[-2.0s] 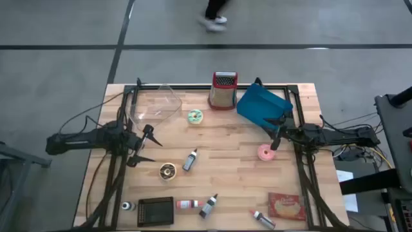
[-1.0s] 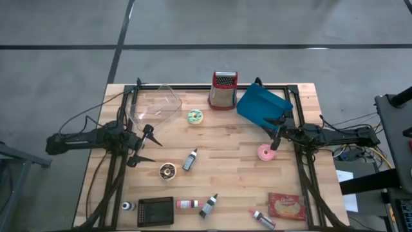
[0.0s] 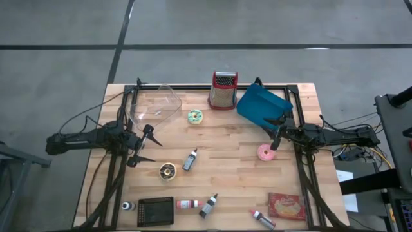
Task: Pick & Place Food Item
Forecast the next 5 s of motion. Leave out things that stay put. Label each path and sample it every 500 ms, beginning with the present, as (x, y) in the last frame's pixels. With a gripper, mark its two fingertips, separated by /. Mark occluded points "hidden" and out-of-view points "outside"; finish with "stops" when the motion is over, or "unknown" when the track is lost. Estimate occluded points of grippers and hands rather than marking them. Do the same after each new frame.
robot's left gripper: (163, 147)/(156, 162) (163, 147)/(156, 162) (163, 146)/(156, 161) (163, 142)/(157, 157) (162, 133)/(158, 149) (162, 134)/(158, 150) (162, 135)/(157, 150) (159, 134)/(153, 149) (159, 162)/(145, 176) (158, 182)/(142, 192) (154, 200)/(136, 203)

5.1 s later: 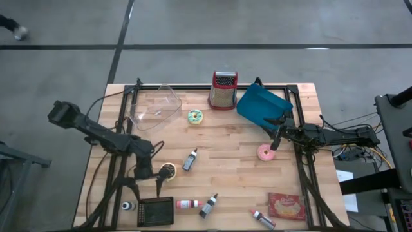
robot's left gripper: (158, 200)/(139, 204) (160, 204)/(142, 207) (154, 205)/(135, 207) (150, 203)/(132, 203) (142, 202)/(126, 198) (135, 203)/(121, 197) (137, 204)/(124, 198) (133, 209)/(121, 201) (133, 209)/(121, 201) (133, 209)/(123, 202) (132, 209)/(125, 204)

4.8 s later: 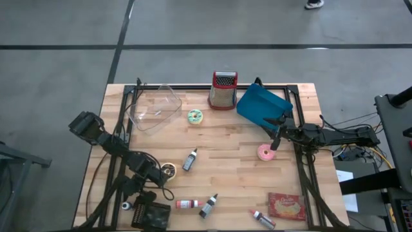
dark bottle with white cap: (128, 206) (129, 206) (129, 206) (129, 206) (128, 206) (136, 199) (138, 197) (142, 191) hidden hidden hidden
robot's left gripper: (132, 209)/(124, 203) (132, 209)/(125, 205) (132, 209)/(125, 205) (132, 209)/(125, 205) (131, 208)/(124, 205) (143, 200)/(139, 196) (144, 199)/(139, 194) (148, 192)/(147, 185) (151, 192)/(151, 184) (153, 200)/(154, 192) (152, 203)/(154, 195)

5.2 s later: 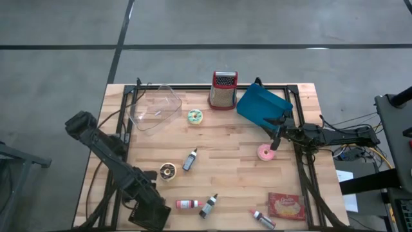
robot's left gripper: (152, 206)/(153, 197) (141, 220)/(141, 212) (148, 214)/(149, 206) (156, 213)/(155, 206) (155, 218)/(153, 210) (153, 218)/(151, 210) (153, 218)/(151, 210) (154, 220)/(151, 212) (153, 222)/(149, 212) (155, 221)/(150, 210) (146, 221)/(142, 210)

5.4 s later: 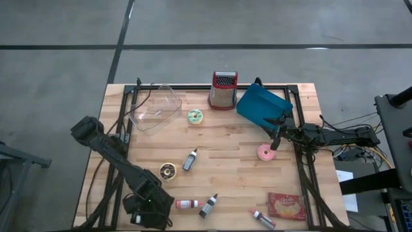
dark bottle with white cap: (144, 220) (144, 220) (144, 220) (147, 214) (150, 212) stops
robot's left gripper: (146, 222)/(142, 212) (142, 223)/(140, 212) (144, 226)/(142, 216) (165, 206)/(163, 195) (167, 195)/(167, 184) (183, 192)/(183, 180) (186, 191)/(187, 179) (185, 200)/(187, 188) (189, 209)/(191, 196) (189, 220)/(191, 207) (185, 219)/(185, 206)

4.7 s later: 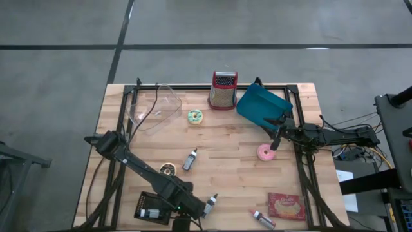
robot's left gripper: (188, 221)/(189, 208) (183, 218)/(184, 206) (185, 211)/(186, 200) (184, 210)/(185, 199) (186, 209)/(187, 199) (186, 208)/(187, 201) (187, 209)/(187, 201) (187, 206)/(187, 200) (166, 202)/(167, 195) (157, 206)/(158, 199) (153, 205)/(154, 198)

